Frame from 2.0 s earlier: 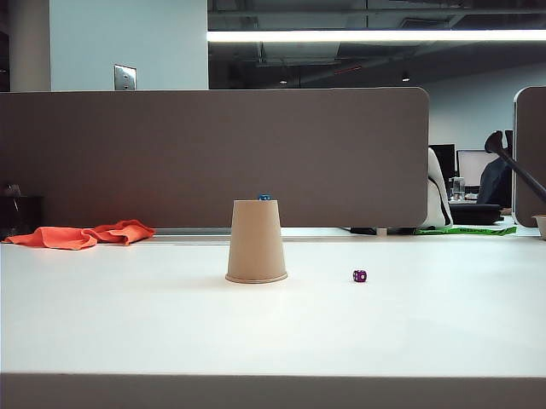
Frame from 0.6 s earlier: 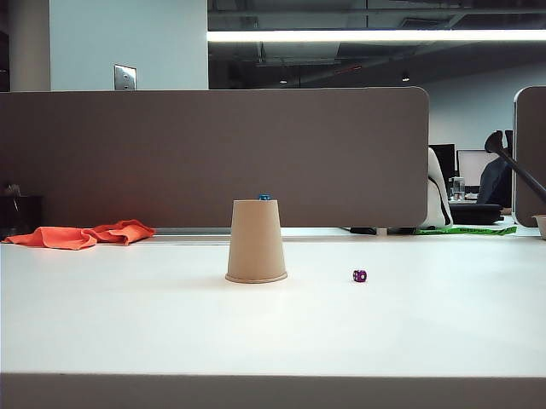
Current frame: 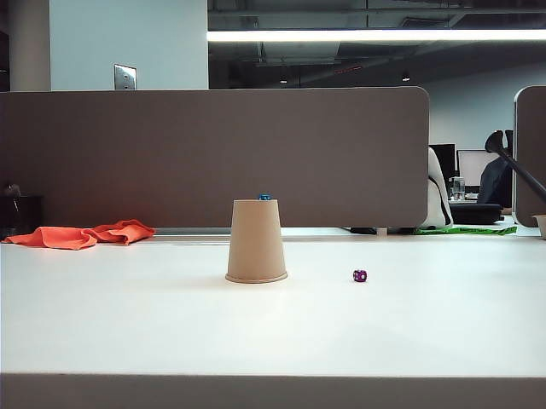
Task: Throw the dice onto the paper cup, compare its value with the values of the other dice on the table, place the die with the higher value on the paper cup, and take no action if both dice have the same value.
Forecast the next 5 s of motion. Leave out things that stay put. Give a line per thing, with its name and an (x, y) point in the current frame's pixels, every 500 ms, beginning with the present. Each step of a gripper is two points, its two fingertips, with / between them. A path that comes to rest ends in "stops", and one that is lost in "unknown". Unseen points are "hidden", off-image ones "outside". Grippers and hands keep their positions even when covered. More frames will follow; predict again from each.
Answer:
robot's left gripper: outside outside (141, 95)/(142, 95) (218, 138)/(221, 140) (248, 133)/(252, 135) (264, 151)/(268, 155) (265, 169)/(271, 175) (267, 179)/(274, 185) (270, 178)/(277, 183) (267, 187)/(275, 191) (265, 190)/(272, 195)
robot's right gripper: outside outside (486, 98)/(486, 98) (442, 126)/(442, 126) (438, 126)/(438, 126) stops

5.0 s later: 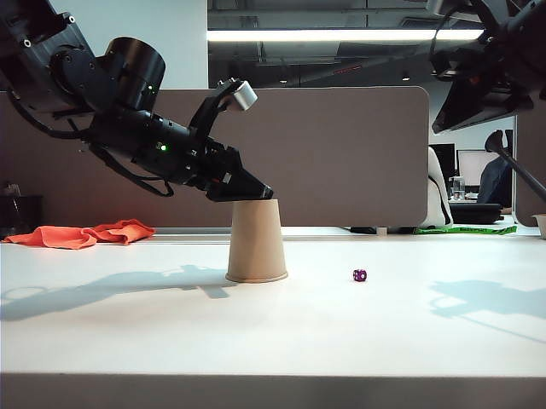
blue die: hidden hidden (261, 197) (246, 185) (203, 190) (164, 227) (165, 223) (173, 264) (152, 262) stops
robot's left gripper: (265, 190)/(272, 195) (265, 195)/(268, 197) (265, 194)/(268, 196) (267, 164)/(270, 165) (206, 182)/(211, 183) (168, 226)/(173, 226) (169, 220)/(175, 221) (173, 212)/(184, 213) (143, 201)/(143, 201) (104, 201)/(105, 201) (102, 205)/(103, 205)

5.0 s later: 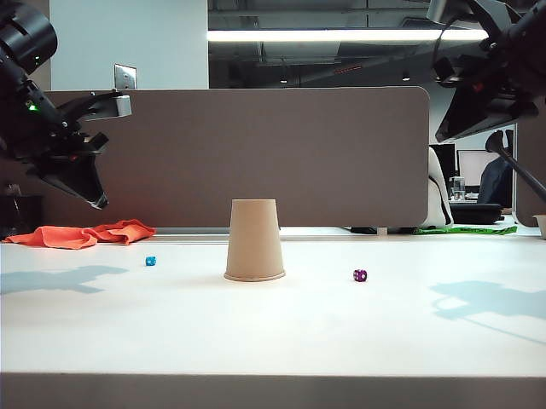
robot's left gripper: (102, 205)/(103, 205) (102, 205)/(103, 205) (107, 198)/(108, 198) (83, 150)/(84, 150) (87, 177)/(88, 177) (83, 178)/(83, 178) (84, 176)/(84, 176) (89, 172)/(89, 172) (28, 156)/(29, 156) outside outside
robot's right gripper: (440, 137)/(440, 137) (440, 137)/(440, 137) (442, 137)/(442, 137) (486, 123)/(486, 123) (454, 140)/(454, 140) (461, 156)/(461, 156) (462, 149)/(462, 149) (464, 144)/(464, 144) outside outside outside

